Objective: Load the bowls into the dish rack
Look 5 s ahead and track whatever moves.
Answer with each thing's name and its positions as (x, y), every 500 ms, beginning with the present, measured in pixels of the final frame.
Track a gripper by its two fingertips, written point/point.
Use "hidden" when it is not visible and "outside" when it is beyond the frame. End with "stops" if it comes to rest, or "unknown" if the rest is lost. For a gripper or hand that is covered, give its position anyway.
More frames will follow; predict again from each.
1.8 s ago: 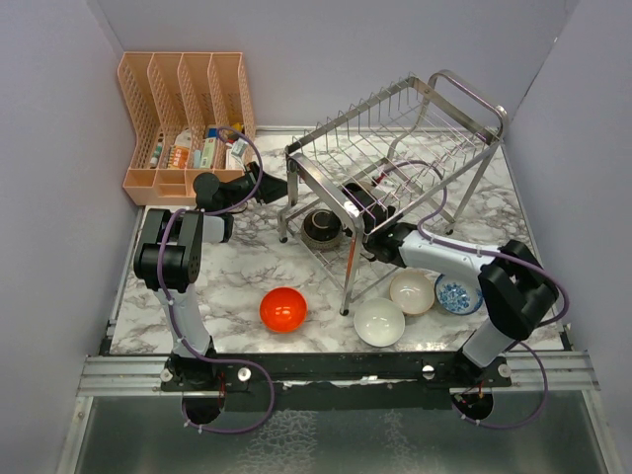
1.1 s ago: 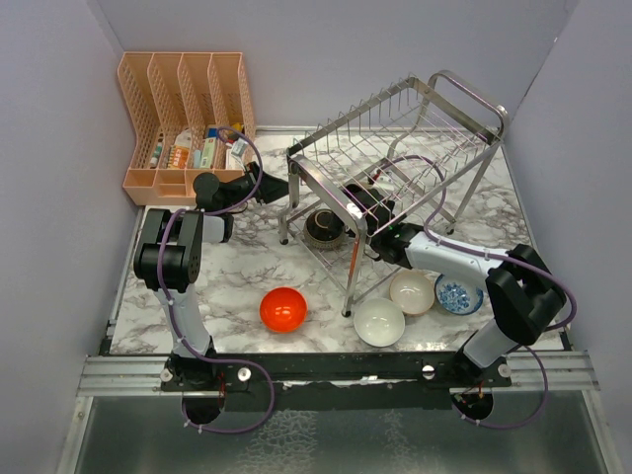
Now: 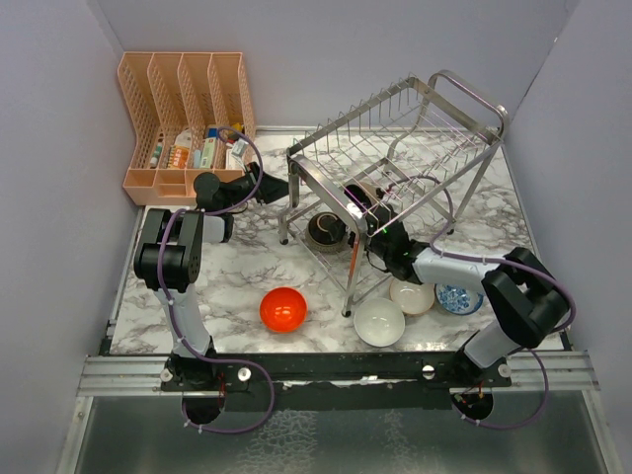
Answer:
dark bowl with patterned rim: (326, 232) (340, 238) (364, 243) (388, 238) (392, 236) (391, 236) (387, 233) (388, 230) (390, 228) stops
robot's left gripper: (295, 184)/(296, 184) (296, 186)/(298, 187) (298, 188)/(300, 188) (299, 190)/(301, 190) (299, 190)/(301, 191) (303, 190)/(306, 190) stops
robot's right gripper: (331, 227)/(351, 233) (351, 231)/(369, 238) (376, 234)/(395, 244) (403, 226)/(422, 240) (414, 215)/(434, 228) (395, 223)/(416, 229) (375, 232)/(393, 232) (368, 234)/(384, 231) (383, 222)/(402, 222) (394, 216)/(418, 219) (402, 215)/(426, 222)

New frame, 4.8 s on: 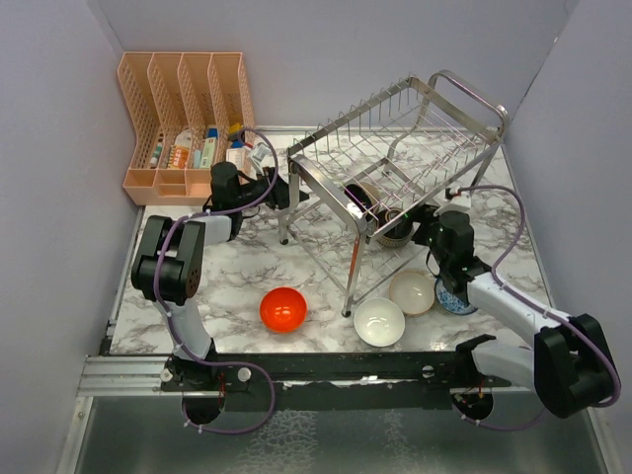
dark bowl with patterned rim: (394, 228) (396, 226) (402, 221) (408, 215) (407, 215) (405, 220) (404, 220) (404, 219) (406, 217) (413, 214) (419, 210)
robot's right gripper: (400, 214)/(425, 220) (408, 216)/(432, 224) (417, 205)/(440, 217) (422, 202)/(444, 216) (437, 198)/(458, 215) (432, 203)/(455, 218) (422, 214)/(446, 223) (415, 218)/(435, 224) (414, 209)/(432, 215) (432, 204)/(439, 207) (432, 196)/(439, 200)

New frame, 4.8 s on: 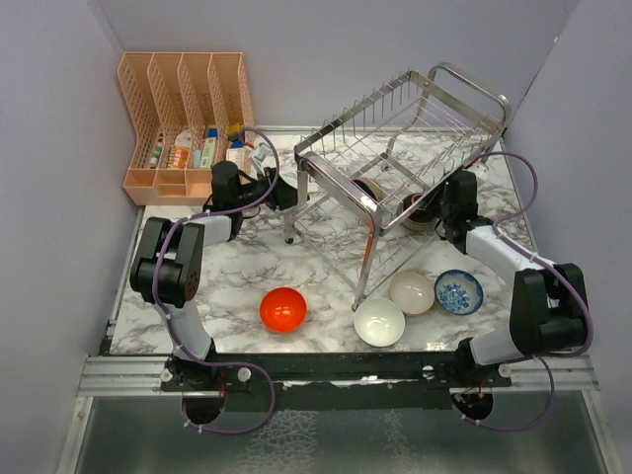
metal dish rack: (398, 183) (400, 179) (404, 173) (406, 170) (407, 167) (406, 166) (406, 168) (383, 177) (356, 188) stops
dark bowl with patterned rim: (418, 212) (421, 207) (427, 196) (428, 191) (428, 190) (398, 221) (393, 233) (373, 240) (348, 252) stops
tan bowl with black interior: (367, 196) (370, 194) (372, 191) (373, 188) (373, 186) (373, 186) (372, 188) (353, 194) (328, 204) stops
robot's left gripper: (306, 194)/(309, 195) (306, 195)/(309, 196) (306, 196)/(309, 197) (305, 198)/(309, 199) (305, 195)/(308, 196) (305, 192)/(308, 194) (305, 190)/(309, 191) (304, 184)/(308, 186) (293, 171)/(299, 173) stops
robot's right gripper: (431, 198)/(438, 202) (436, 190)/(443, 195) (443, 182)/(449, 187) (445, 177)/(451, 182) (441, 175)/(448, 180) (433, 189)/(439, 194) (423, 205)/(430, 210) (402, 217)/(410, 222) (365, 225)/(373, 229) (372, 224)/(389, 224) (357, 238)/(378, 230)

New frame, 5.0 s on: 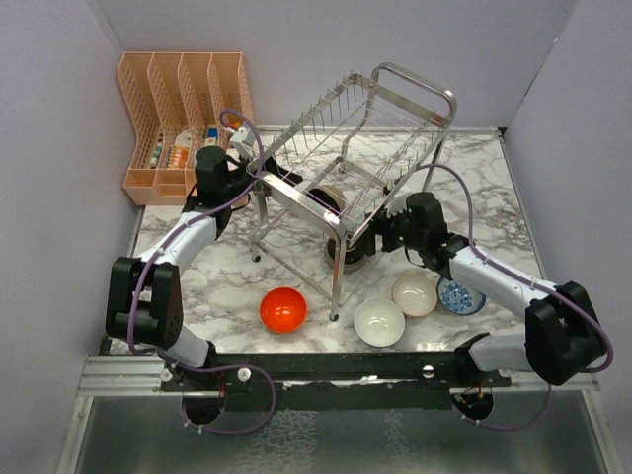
dark bowl with patterned rim: (346, 253) (346, 253) (346, 253) (339, 262) (337, 264) (336, 264) (335, 265) (335, 264) (339, 258) (342, 253) (344, 251)
robot's right gripper: (355, 240)/(376, 231) (356, 236)/(379, 228) (362, 221)/(386, 218) (368, 225)/(394, 223) (354, 238)/(376, 228) (347, 245)/(368, 233) (346, 251)/(364, 237) (346, 248)/(367, 237) (346, 238)/(369, 231) (361, 231)/(385, 228) (365, 232)/(390, 229)

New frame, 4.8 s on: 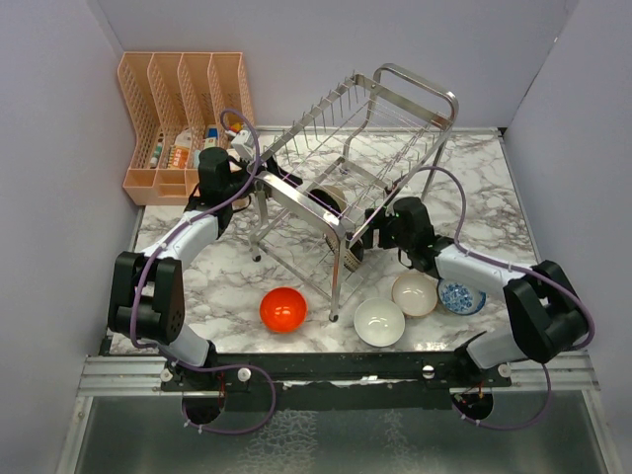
white bowl: (379, 322) (379, 322) (379, 322) (379, 322) (379, 322) (379, 322) (379, 322) (379, 322) (377, 322) (378, 313) (388, 288)
robot's right gripper: (363, 232)/(387, 229) (370, 229)/(399, 225) (382, 232)/(414, 231) (394, 260)/(423, 263) (394, 288)/(414, 293) (403, 307)/(415, 310) (399, 318)/(412, 321) (394, 328)/(406, 330) (388, 332)/(399, 333) (397, 328)/(397, 328) (395, 305)/(395, 305)

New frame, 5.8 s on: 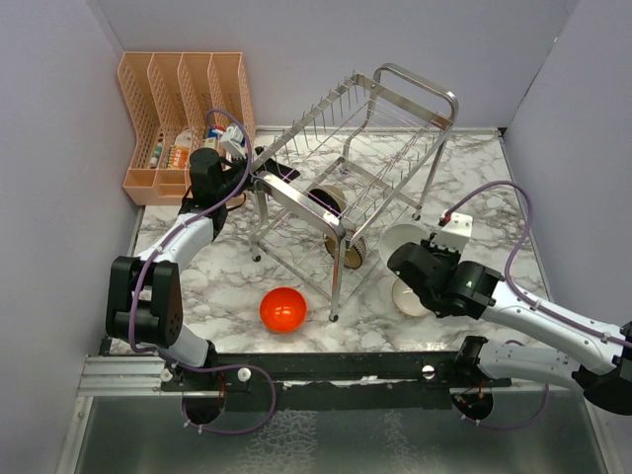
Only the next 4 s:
white bowl: (404, 246) (401, 226) (398, 205) (385, 204) (381, 203) (381, 201) (382, 203) stops
robot's right gripper: (431, 251)/(431, 251) (432, 214)/(432, 214) (421, 203)/(421, 203) (411, 199)/(411, 199) (415, 190)/(415, 190) (408, 184)/(408, 184) (408, 187)/(408, 187) (398, 197)/(398, 196) (401, 205)/(412, 200)

